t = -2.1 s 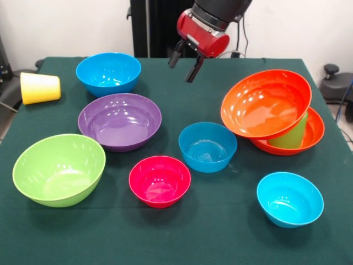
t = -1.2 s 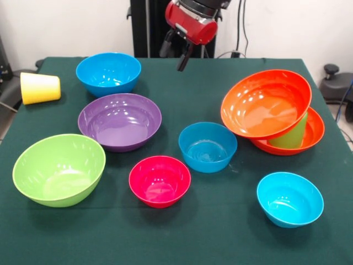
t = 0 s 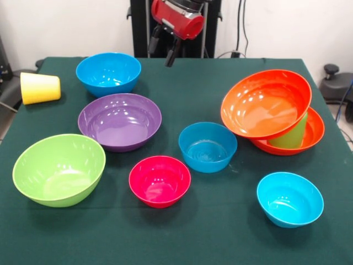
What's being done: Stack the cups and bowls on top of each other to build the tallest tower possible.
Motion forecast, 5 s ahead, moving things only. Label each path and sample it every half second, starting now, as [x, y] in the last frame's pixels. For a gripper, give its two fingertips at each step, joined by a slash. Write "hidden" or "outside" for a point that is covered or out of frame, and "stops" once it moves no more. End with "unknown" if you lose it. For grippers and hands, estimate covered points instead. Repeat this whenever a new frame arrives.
gripper: [166, 67]/[154, 57] [153, 66]/[141, 56] [145, 66]/[132, 57] [128, 64]/[115, 54] [129, 64]/[116, 55] [140, 65]/[126, 57] [152, 67]/[138, 58] [157, 69]/[143, 60] [153, 68]/[139, 59] [152, 70]/[137, 61] [148, 77]/[134, 68]

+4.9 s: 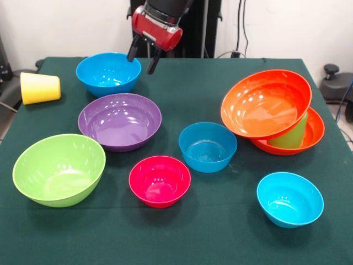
gripper: [149, 74]/[135, 65] [147, 85]/[133, 76] [144, 88]/[129, 79] [140, 90]/[126, 82] [139, 93]/[124, 84] [142, 95]/[128, 87] [141, 95]/[127, 87] [140, 95]/[126, 86] [139, 94]/[125, 86] [140, 96]/[126, 88] [131, 77]/[118, 69]

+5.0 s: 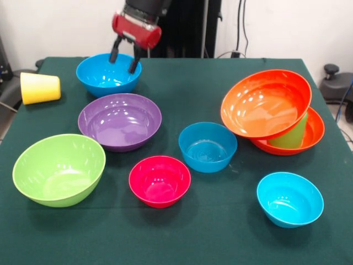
gripper: [131, 77]/[118, 69] [124, 52]/[111, 44] [132, 53]/[119, 46] [146, 59]/[132, 51] [151, 69]/[138, 62] [147, 72]/[134, 65] [141, 75]/[128, 67] [138, 87]/[125, 80] [138, 91]/[125, 84] [136, 90]/[124, 83] [133, 91]/[120, 83]

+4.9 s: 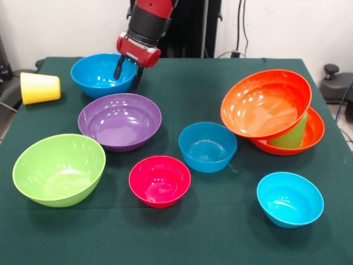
large blue bowl: [104, 76] [103, 76] [103, 76] [103, 76] [103, 76] [103, 76] [103, 76] [103, 76] [100, 76] [96, 75] [95, 75]
gripper: [134, 90]/[122, 83] [132, 93]/[119, 86] [131, 94]/[119, 87] [131, 94]/[119, 87] [131, 94]/[118, 87] [131, 94]/[118, 87] [131, 94]/[117, 87] [131, 94]/[117, 87] [130, 93]/[118, 87] [123, 88]/[123, 88] [122, 88]/[122, 88]

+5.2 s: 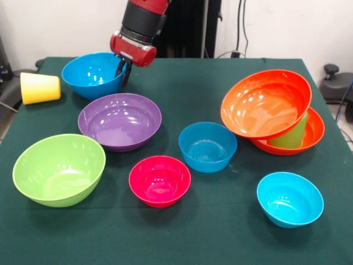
large blue bowl: [95, 75] [114, 72] [120, 60] [131, 56] [141, 39] [153, 20] [165, 20] [179, 18] [194, 15] [211, 10] [227, 8]
gripper: [122, 88]/[122, 88] [130, 83]/[130, 83] [139, 69]/[139, 69] [149, 65]/[149, 65] [159, 47]/[159, 47] [170, 27]/[170, 27] [185, 25]/[185, 25] [200, 24]/[200, 24] [217, 22]/[217, 22] [236, 18]/[236, 18] [256, 15]/[256, 15]

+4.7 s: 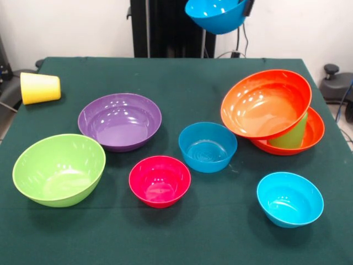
large blue bowl: [217, 9] [234, 7] [246, 4] [255, 8] [251, 18] [246, 25] [247, 31] [255, 39] [260, 49] [258, 57] [259, 61]
gripper: [245, 16]/[245, 16] [263, 14]/[263, 14] [276, 9]/[276, 9] [287, 12]/[287, 12] [281, 24]/[281, 24] [272, 37]/[272, 37] [273, 44]/[273, 44] [282, 51]/[282, 51] [286, 63]/[286, 63] [286, 72]/[286, 72] [285, 77]/[285, 77]

